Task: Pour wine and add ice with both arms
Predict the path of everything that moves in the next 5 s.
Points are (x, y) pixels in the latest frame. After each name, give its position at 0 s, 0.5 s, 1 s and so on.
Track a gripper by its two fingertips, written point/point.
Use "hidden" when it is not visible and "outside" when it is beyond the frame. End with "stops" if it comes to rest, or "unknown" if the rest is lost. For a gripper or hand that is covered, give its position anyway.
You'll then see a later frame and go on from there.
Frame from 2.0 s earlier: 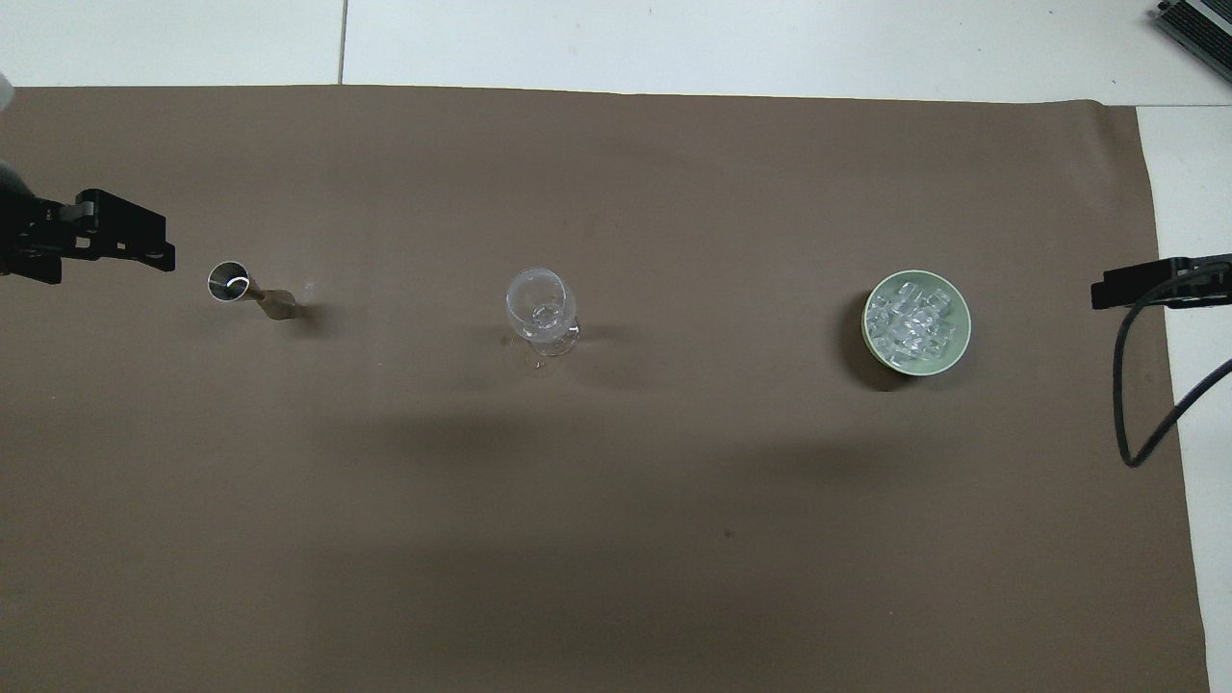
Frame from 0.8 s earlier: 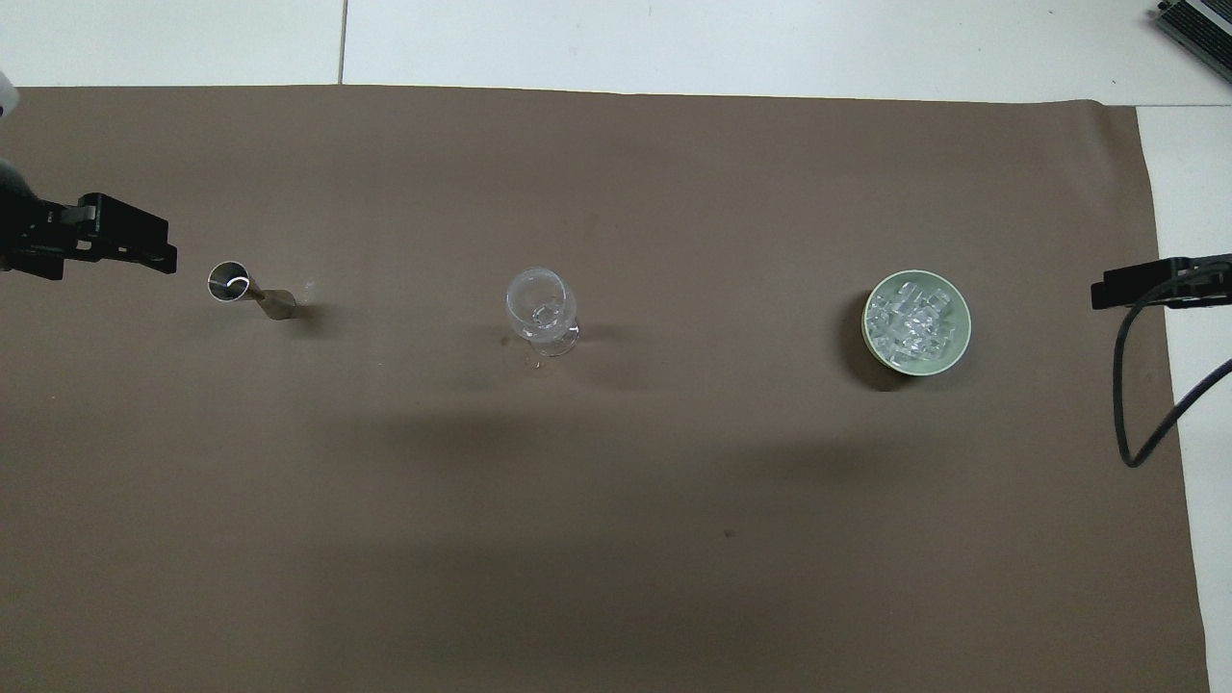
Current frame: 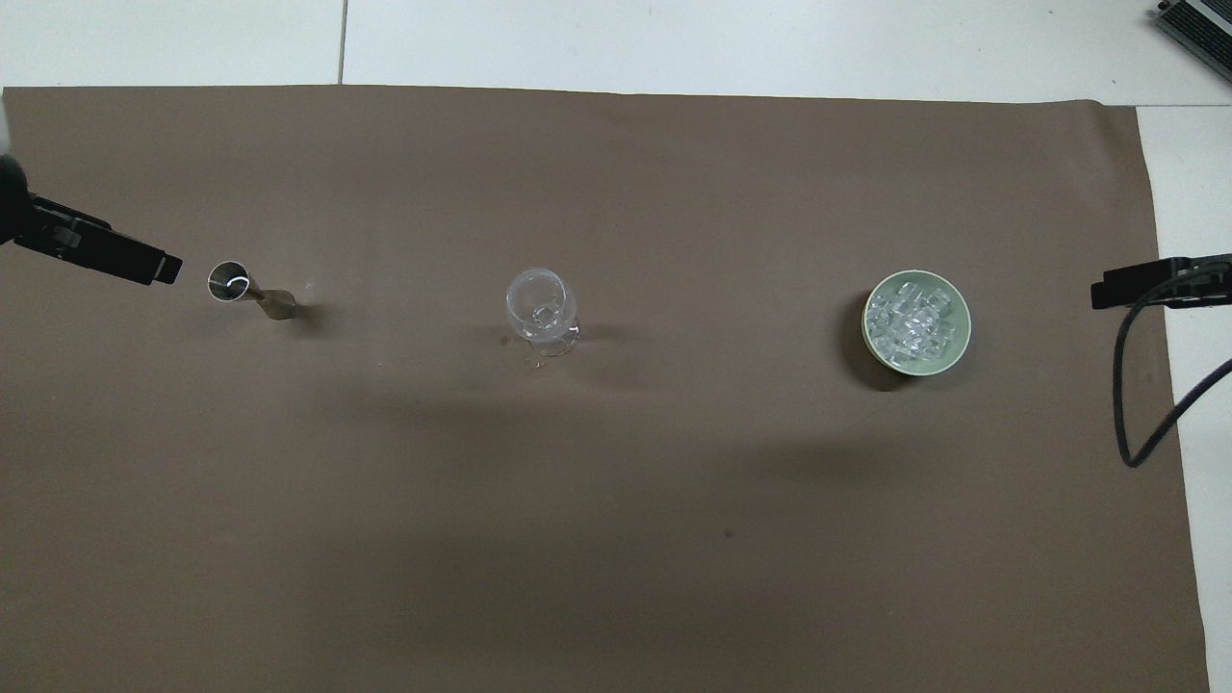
robot's left gripper: (174, 281)/(89, 248) (157, 312)/(109, 266) (106, 335)/(92, 269) (156, 345)/(154, 279) (195, 342)/(193, 279) (243, 340)/(242, 276) (245, 341)/(244, 284) (260, 338)/(261, 294) (265, 331)/(266, 297) (264, 324)/(263, 302) (264, 321)/(263, 306)

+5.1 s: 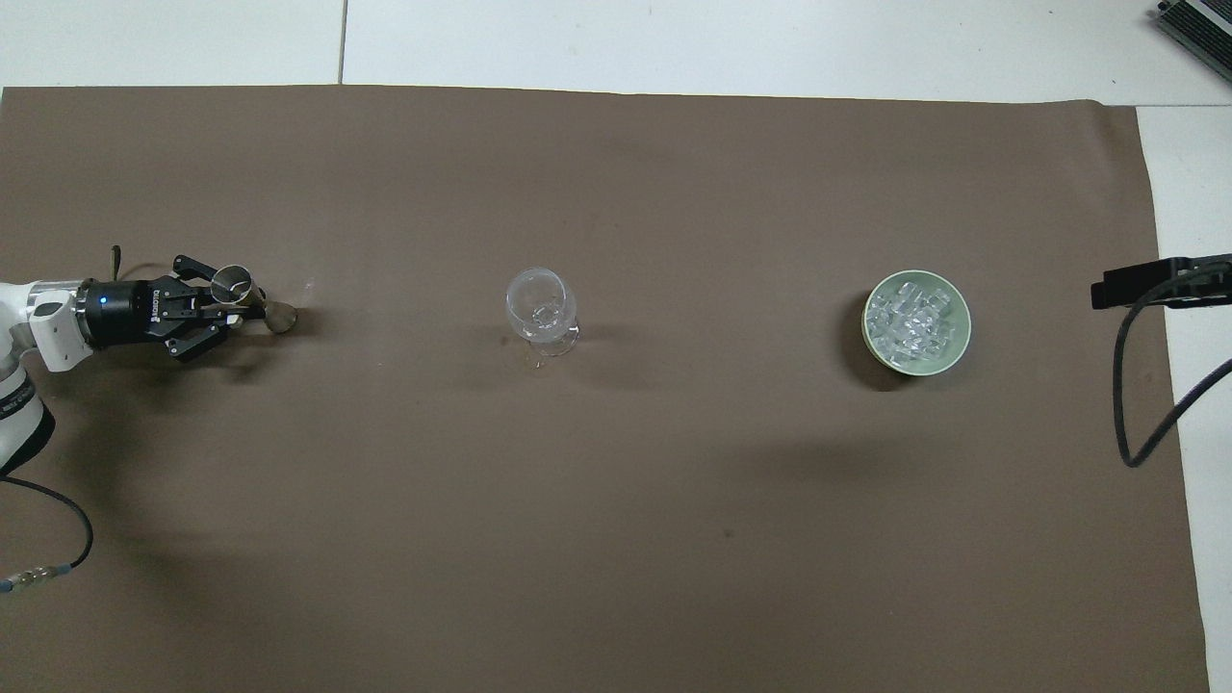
metal jigger: (252, 298) (256, 300) (264, 284) (288, 265) (353, 253) (421, 248) (448, 253) (448, 267) (458, 275) (468, 279) (478, 285)
robot's left gripper: (264, 321)/(264, 306) (269, 321)/(269, 306) (281, 308)/(282, 292) (294, 289)/(296, 271) (368, 279)/(371, 260) (434, 271)/(437, 252) (453, 282)/(456, 263) (442, 294)/(444, 276) (463, 300)/(465, 282) (459, 306)/(460, 288) (469, 312)/(470, 295)

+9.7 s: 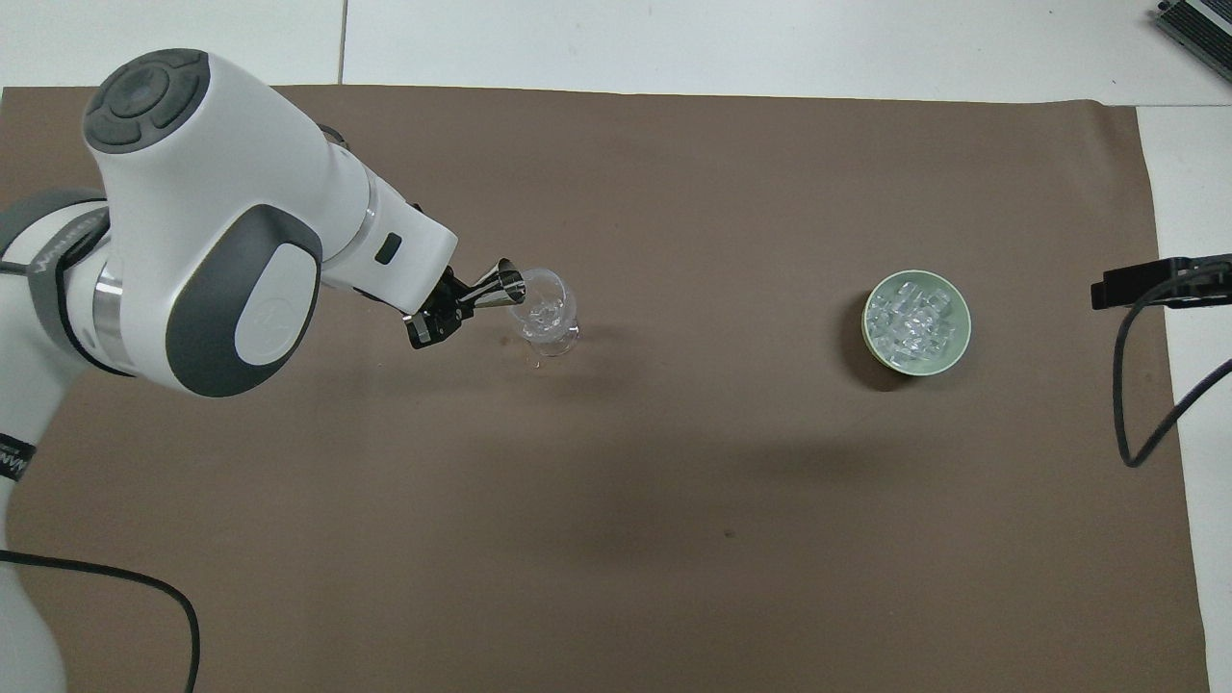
metal jigger: (472, 296) (465, 303) (461, 311) (460, 317) (463, 315) (469, 312) (474, 310) hidden (416, 281) (333, 248) (295, 283)
robot's left gripper: (463, 319)/(460, 301) (461, 327)/(455, 309) (457, 329)/(451, 312) (465, 337)/(459, 319) (456, 329)/(449, 311) (464, 323)/(457, 305) (462, 326)/(455, 309) (461, 323)/(453, 305) (414, 300)/(407, 283) (313, 276)/(312, 258) (290, 308)/(293, 291)

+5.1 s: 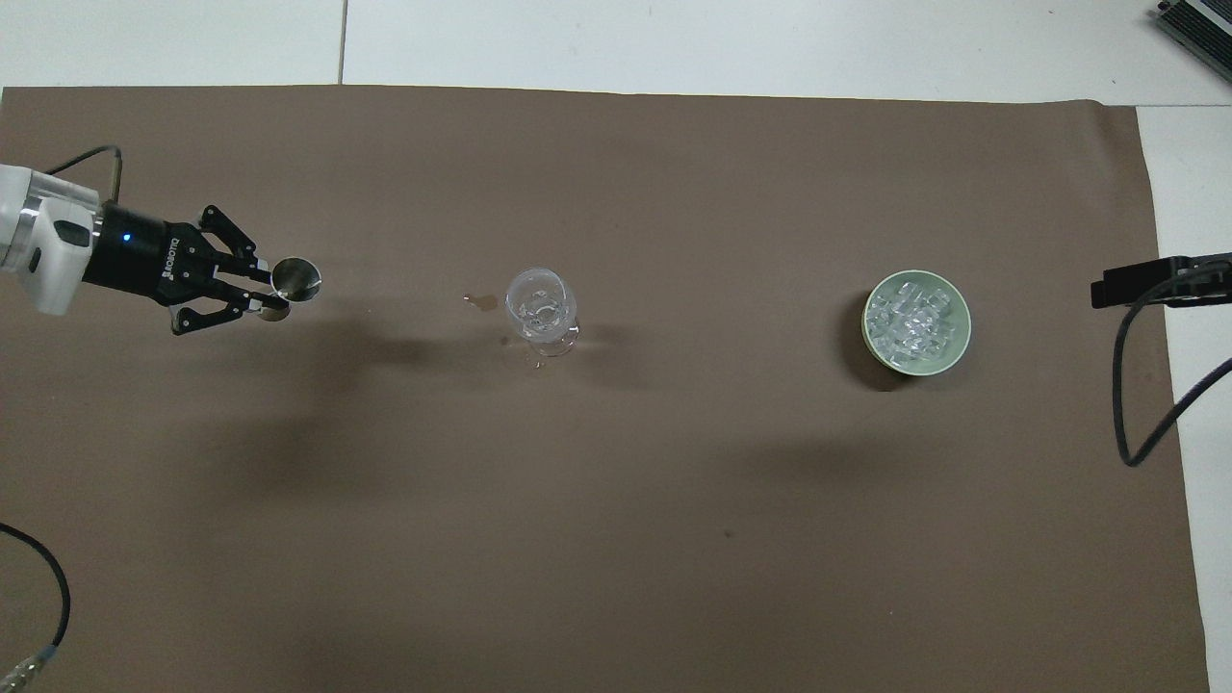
metal jigger: (291, 287) (218, 300) (187, 315) (188, 319) (196, 298) (208, 276) stops
robot's left gripper: (286, 312)/(289, 295) (228, 323)/(229, 306) (201, 336)/(199, 321) (194, 339)/(191, 323) (208, 322)/(205, 307) (222, 297)/(218, 283) (228, 289)/(224, 275) (229, 291)/(225, 277) (229, 291)/(225, 277) (229, 294)/(224, 274) (227, 306)/(217, 264)
robot's right gripper: (1203, 292)/(1100, 294) (1166, 287)/(1065, 298) (1087, 269)/(999, 288) (1015, 279)/(940, 299) (974, 298)/(905, 318) (957, 315)/(892, 334) (941, 318)/(894, 332) (928, 312)/(888, 324) (926, 312)/(891, 324) (929, 318)/(894, 329) (923, 320)/(903, 327)

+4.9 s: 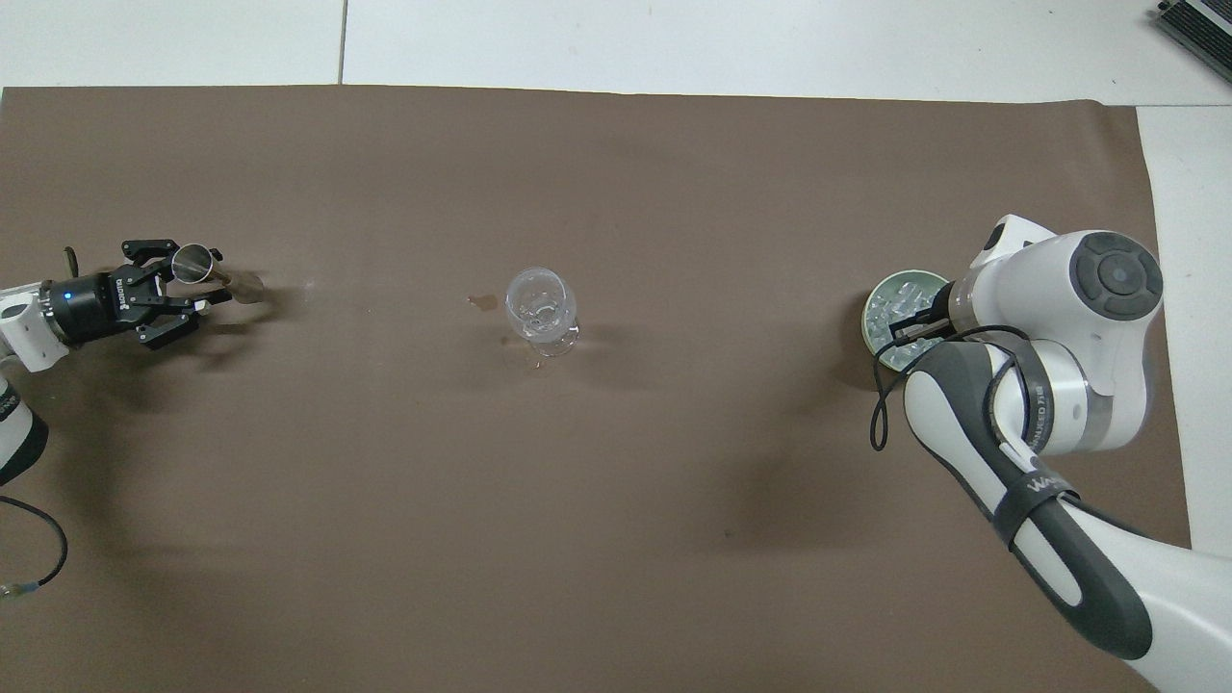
robot's left gripper: (229, 301)/(220, 268) (219, 316)/(207, 262) (181, 329)/(173, 273) (123, 319)/(117, 263) (186, 304)/(164, 261) (215, 301)/(139, 278) (207, 293)/(113, 293) (196, 298)/(89, 296) (145, 313)/(33, 318) (136, 313)/(22, 318) (131, 312)/(17, 318)
robot's right gripper: (923, 321)/(902, 328) (924, 316)/(907, 322) (948, 306)/(929, 312) (960, 284)/(937, 288) (921, 294)/(896, 297) (824, 317)/(798, 320) (746, 336)/(721, 338) (662, 323)/(637, 323) (622, 302)/(597, 302) (573, 289)/(548, 288) (560, 276)/(536, 274)

